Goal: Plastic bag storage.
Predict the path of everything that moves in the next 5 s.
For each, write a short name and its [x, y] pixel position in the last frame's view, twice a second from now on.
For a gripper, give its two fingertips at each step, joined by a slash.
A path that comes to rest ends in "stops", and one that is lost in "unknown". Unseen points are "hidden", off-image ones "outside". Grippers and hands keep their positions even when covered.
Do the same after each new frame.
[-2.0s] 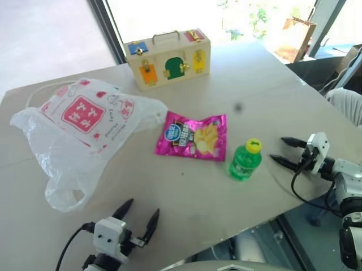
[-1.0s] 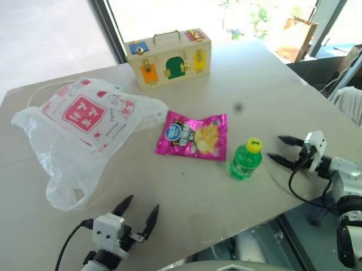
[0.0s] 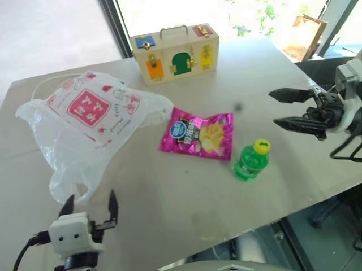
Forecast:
white plastic bag with red print: [87, 126] [87, 126] [86, 125] [87, 120] [92, 115] [108, 116] [133, 125] [128, 136] [123, 145] [113, 142] [110, 146]
green bottle with yellow cap: [252, 161] [252, 161] [251, 160] [250, 159] [251, 159] [235, 138] [187, 114] [148, 134] [131, 145] [121, 151] [117, 155]
pink snack packet: [198, 135] [198, 135] [197, 135] [196, 134] [197, 134] [194, 134] [187, 135] [184, 136] stops
left gripper: [74, 194]/[113, 189] [76, 187]/[101, 184] [82, 182]/[91, 178] [97, 168]/[101, 167] [116, 149]/[120, 148] [158, 137]/[162, 136] [192, 148]/[195, 150] [192, 164]/[195, 166] [190, 164]/[192, 166] [109, 158]/[111, 158] [94, 176]/[97, 176]
right gripper: [273, 120]/[269, 94] [273, 127]/[266, 98] [270, 135]/[262, 105] [260, 156]/[257, 129] [244, 171]/[250, 146] [223, 145]/[230, 134] [176, 109]/[180, 116] [150, 125]/[154, 132] [141, 123]/[146, 126] [191, 105]/[197, 109] [204, 123]/[206, 126]

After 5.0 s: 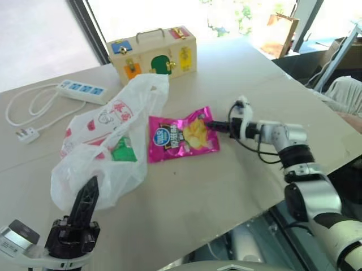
white plastic bag with red print: [110, 146] [104, 148] [102, 129] [127, 127] [160, 127] [147, 126] [144, 133] [144, 138] [137, 132] [116, 141] [114, 136]
green bottle with yellow cap: [117, 155] [113, 159] [107, 150] hidden [138, 153] [137, 152] hidden hidden hidden hidden hidden
pink snack packet: [183, 136] [168, 143] [185, 131] [247, 95] [264, 94] [234, 121] [222, 113] [199, 147] [163, 115] [144, 150] [139, 150]
left gripper: [94, 176]/[97, 176] [80, 178]/[83, 179] [94, 158]/[97, 159] [196, 115]/[198, 116] [235, 142]/[238, 144] [171, 163]/[174, 165] [151, 170]/[153, 171] [145, 170]/[148, 171] [151, 172]/[153, 174] [149, 168]/[151, 169] [151, 169]/[153, 170]
right gripper: [204, 123]/[206, 126] [170, 141]/[173, 143] [196, 129]/[198, 132] [254, 96]/[256, 99] [270, 96]/[272, 99] [244, 122]/[246, 125] [230, 111]/[231, 114] [205, 143]/[207, 145] [167, 110]/[169, 112] [151, 142]/[154, 144] [170, 115]/[181, 102]

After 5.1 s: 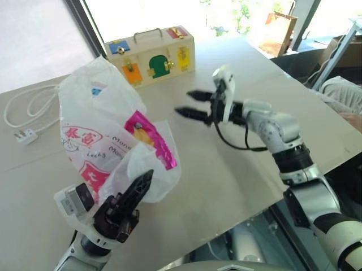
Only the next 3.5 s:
white plastic bag with red print: [113, 135] [113, 135] [113, 134] [120, 138] [128, 137] [119, 120] [111, 103] [109, 97]
pink snack packet: [137, 150] [137, 150] [137, 149] [140, 149] [139, 141] [126, 122] [113, 103] [106, 92]
left gripper: [151, 169]/[153, 171] [151, 168]/[154, 169] [151, 167]/[154, 168] [148, 163]/[151, 164] [135, 147]/[137, 148] [110, 123]/[113, 124] [86, 98]/[89, 100] [75, 108]/[78, 110]
right gripper: [174, 110]/[187, 93] [144, 96]/[156, 73] [112, 91]/[121, 67] [124, 82]/[132, 71] [176, 84]/[179, 82] [205, 69]/[208, 68] [234, 55]/[236, 55] [239, 82]/[241, 82]

